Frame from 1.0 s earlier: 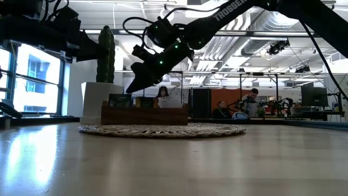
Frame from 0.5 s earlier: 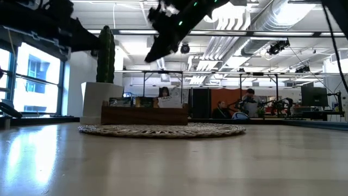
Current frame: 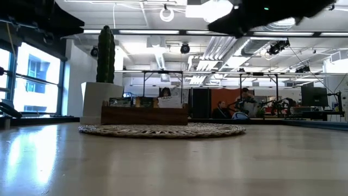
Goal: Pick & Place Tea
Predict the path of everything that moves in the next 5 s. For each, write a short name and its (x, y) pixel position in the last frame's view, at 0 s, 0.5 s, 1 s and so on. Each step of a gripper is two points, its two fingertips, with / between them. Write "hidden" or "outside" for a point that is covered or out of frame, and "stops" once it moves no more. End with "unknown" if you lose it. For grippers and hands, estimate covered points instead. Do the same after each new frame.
robot's left gripper: (85, 29)/(85, 23) (89, 32)/(90, 26) (89, 33)/(90, 27) (94, 49)/(93, 44) (95, 58)/(93, 53) stops
robot's right gripper: (204, 30)/(204, 32) (251, 26)/(250, 28) (260, 42)/(260, 43) (261, 50)/(260, 51) (261, 55)/(260, 57) stops

